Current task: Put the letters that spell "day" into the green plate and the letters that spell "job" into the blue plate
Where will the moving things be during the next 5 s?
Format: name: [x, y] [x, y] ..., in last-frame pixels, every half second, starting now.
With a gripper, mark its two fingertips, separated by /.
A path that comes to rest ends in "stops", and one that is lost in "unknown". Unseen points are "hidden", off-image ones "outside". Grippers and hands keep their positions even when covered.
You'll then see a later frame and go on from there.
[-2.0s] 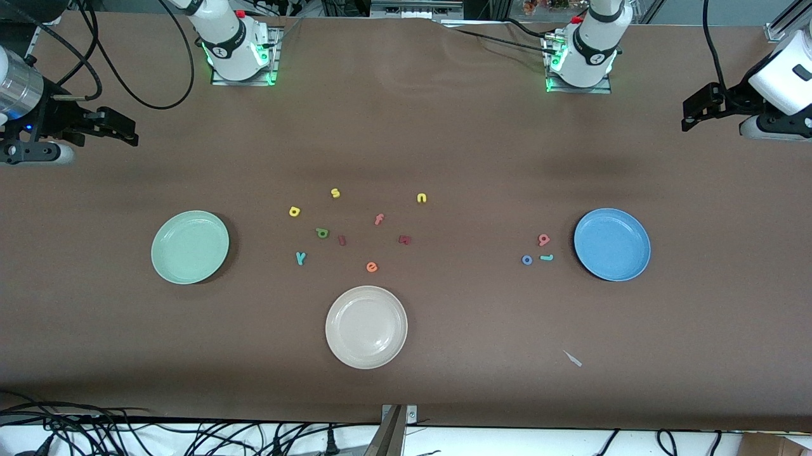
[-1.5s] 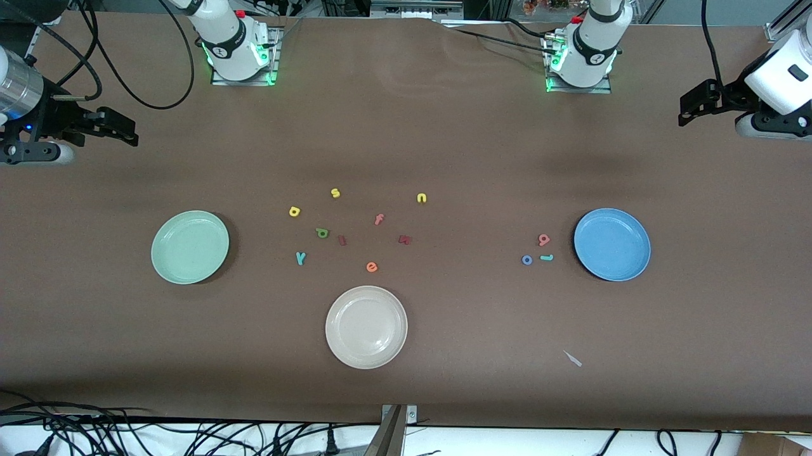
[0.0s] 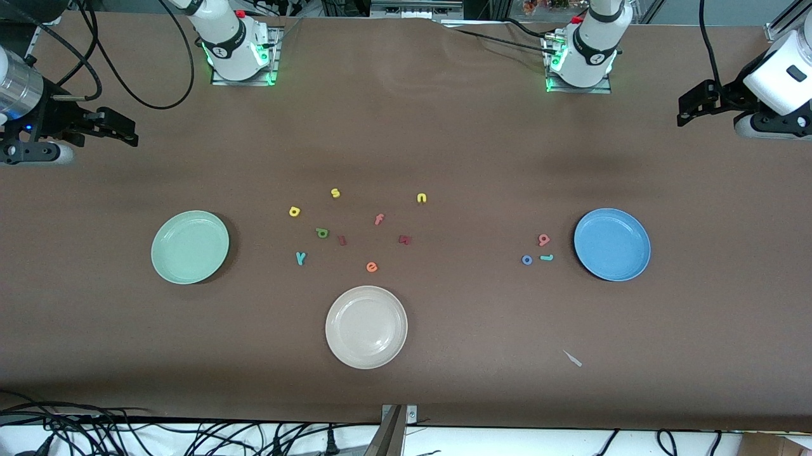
robot's right gripper: [86, 142]/[135, 142] [86, 142]/[135, 142] [86, 142]/[135, 142] [86, 142]/[135, 142] [86, 142]/[135, 142] [86, 142]/[135, 142] [86, 142]/[135, 142] [89, 144]/[137, 144] [104, 156]/[151, 154] [141, 164]/[185, 160] [190, 174]/[232, 173]

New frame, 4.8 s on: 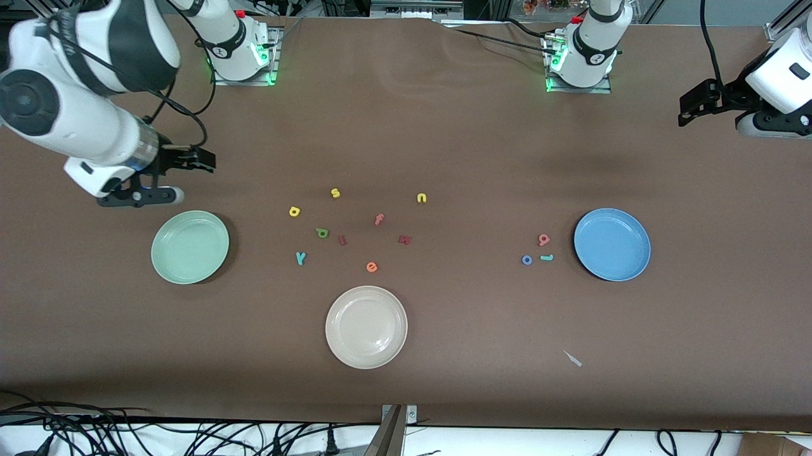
yellow letter d: [294, 212] [294, 212] [294, 212] [294, 212] [294, 212] [294, 212] [294, 212] [294, 212] [294, 212] [291, 213] [257, 225]
robot's left gripper: [682, 121]/[734, 124] [671, 121]/[723, 125] [664, 156]/[715, 160] [633, 199]/[678, 205] [590, 231]/[629, 235] [558, 250]/[594, 255] [538, 234]/[570, 237] [531, 232]/[562, 235] [529, 233]/[556, 236] [534, 237]/[550, 239] [536, 238]/[547, 239]
robot's right gripper: [164, 171]/[208, 168] [210, 175]/[251, 176] [250, 193]/[285, 196] [267, 205]/[300, 208] [278, 207]/[310, 210] [277, 207]/[308, 210] [279, 208]/[306, 210] [284, 209]/[302, 211] [288, 210]/[297, 211] [288, 212]/[297, 213] [257, 222]/[267, 223]

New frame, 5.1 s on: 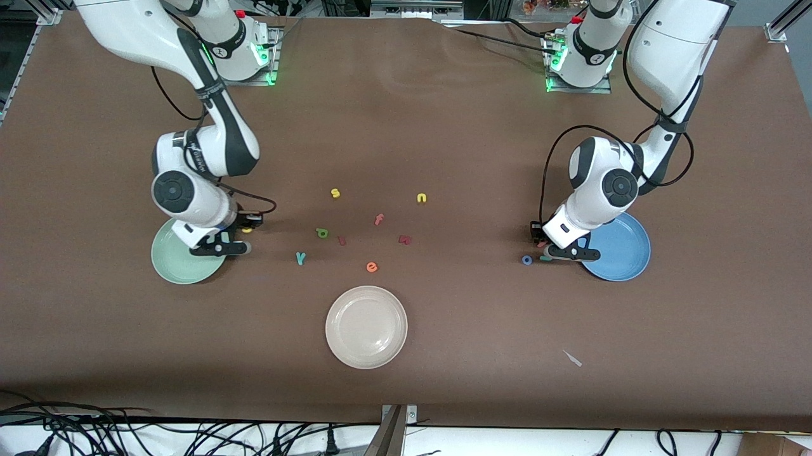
yellow letter d: [247, 228] hidden hidden hidden [206, 239] stops
red letter b: [542, 242] [569, 245] [597, 249] [624, 252] hidden hidden [624, 252] stops
robot's left gripper: [536, 238]/[547, 240] [565, 244]/[577, 245] [618, 242]/[629, 244] [615, 240]/[633, 243] [583, 242]/[612, 248] [539, 251]/[568, 259] [532, 251]/[560, 259] [532, 242]/[559, 254] [536, 245]/[562, 259] stops
robot's right gripper: [243, 226]/[253, 225] [200, 231]/[210, 230] [191, 239]/[217, 236] [228, 240]/[262, 242] [261, 248]/[294, 253] [282, 252]/[313, 258] [287, 251]/[315, 257] [287, 251]/[312, 257] [293, 254]/[306, 257] stops

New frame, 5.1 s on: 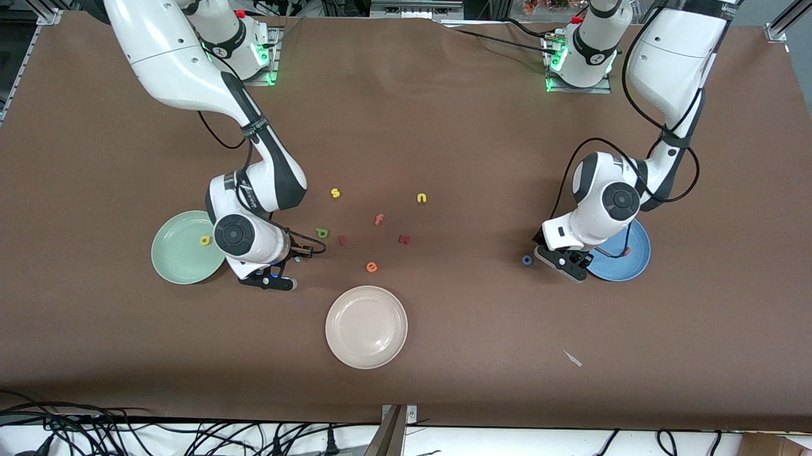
teal letter y: [298, 257] [256, 246] [217, 236] [217, 237] [217, 238] hidden [217, 238] stops
teal letter j: hidden hidden hidden hidden hidden [582, 275] hidden hidden [605, 252] stops
robot's left gripper: [539, 248]/[563, 264] [542, 251]/[561, 264] [539, 252]/[555, 263] [546, 257]/[555, 263] [552, 261]/[557, 265] [605, 266]/[611, 268] [607, 245]/[619, 251] [568, 245]/[595, 256] [515, 244]/[542, 253] [513, 250]/[538, 258] [515, 253]/[534, 260]
robot's right gripper: [290, 251]/[299, 252] [251, 245]/[261, 245] [206, 237]/[215, 235] [189, 238]/[203, 234] [209, 237]/[244, 231] [268, 225]/[302, 225] [296, 227]/[329, 231] [300, 231]/[331, 234] [304, 231]/[329, 234] stops

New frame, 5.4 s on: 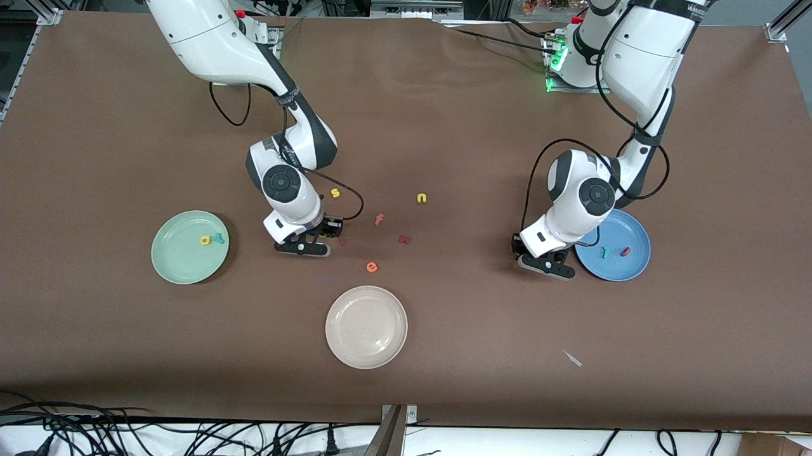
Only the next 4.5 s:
robot's left gripper: [518, 256]/[531, 260] [543, 263]/[553, 266] [608, 247]/[618, 250] [593, 234]/[611, 240] [610, 225]/[644, 234] [632, 177]/[671, 190] [701, 119]/[752, 129] [698, 129]/[747, 130] stops
robot's right gripper: [313, 233]/[331, 235] [316, 234]/[329, 235] [316, 235]/[328, 236] [291, 236]/[304, 236] [245, 236]/[259, 235] [196, 236]/[209, 233] [184, 239]/[210, 234] [211, 228]/[249, 224] [213, 209]/[253, 205] [209, 190]/[251, 183]

